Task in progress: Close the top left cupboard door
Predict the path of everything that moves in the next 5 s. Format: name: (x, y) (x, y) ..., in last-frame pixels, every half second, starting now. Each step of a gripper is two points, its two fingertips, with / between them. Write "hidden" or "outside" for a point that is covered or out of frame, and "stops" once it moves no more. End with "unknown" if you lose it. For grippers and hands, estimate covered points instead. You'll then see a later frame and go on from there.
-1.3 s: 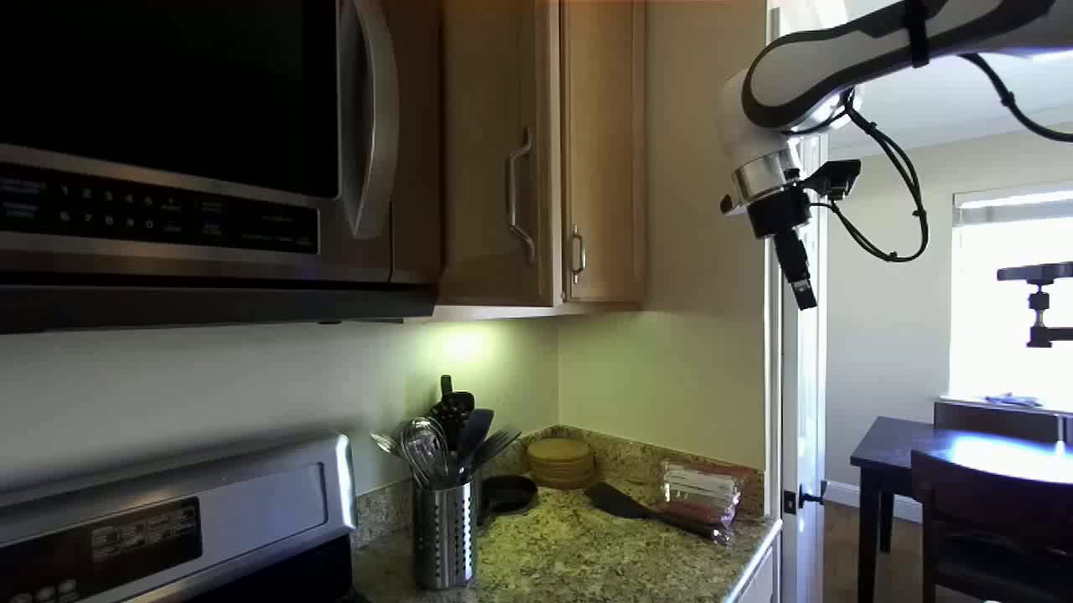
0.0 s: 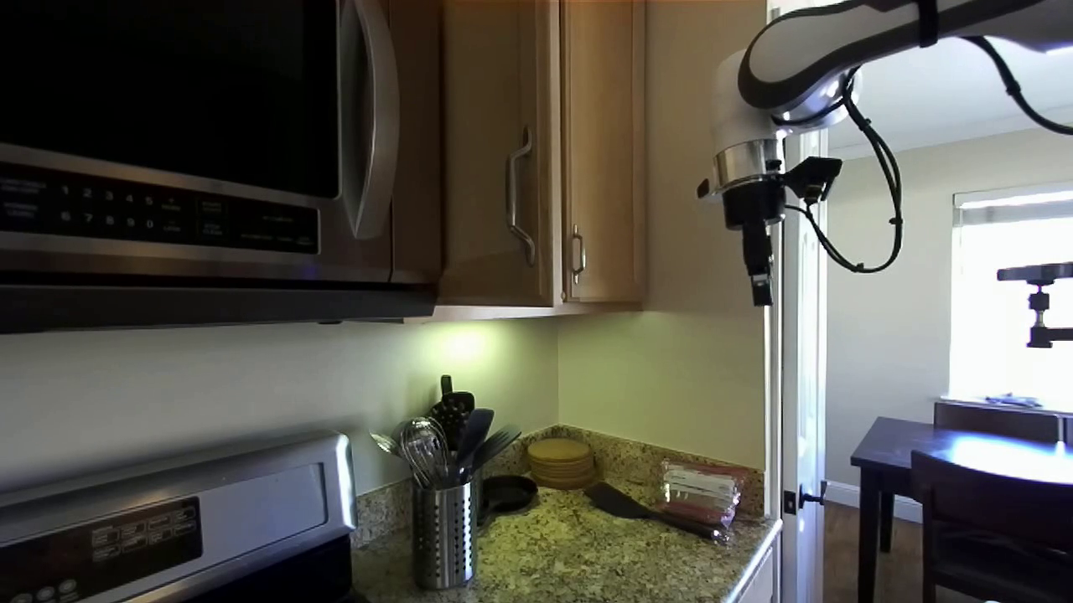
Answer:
black two-finger gripper: (763, 305)/(761, 300) (741, 281)/(742, 281) (707, 258)/(715, 265) (678, 239)/(690, 254) (651, 212)/(665, 235) (625, 157)/(637, 192) (600, 103)/(610, 150) (573, 66)/(585, 123) (544, 49)/(563, 113) (524, 61)/(556, 115) (536, 72)/(570, 116)

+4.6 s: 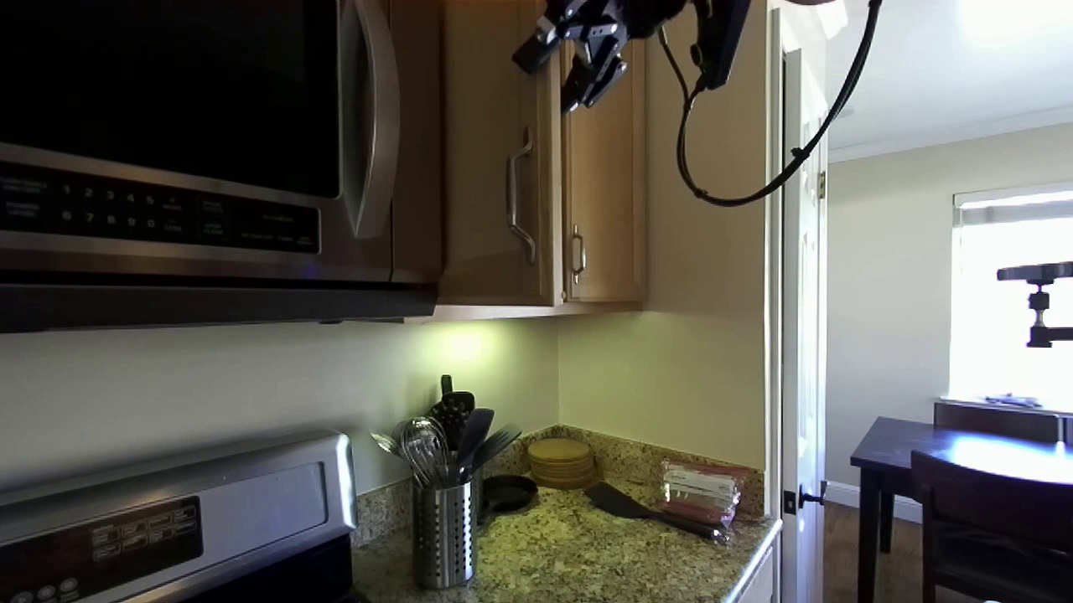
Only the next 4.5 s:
wooden cupboard door: (496, 147) (508, 147) (520, 147) (535, 147) (548, 147) (543, 147) (535, 147) (527, 147) stops
black two-finger gripper: (520, 64)/(555, 116) (540, 75)/(573, 116) (560, 85)/(592, 117) (596, 101)/(628, 124) (621, 165)/(658, 169) (618, 194)/(656, 197) (612, 216)/(648, 220) (610, 246)/(645, 250) (627, 305)/(662, 305) (634, 329)/(669, 328)

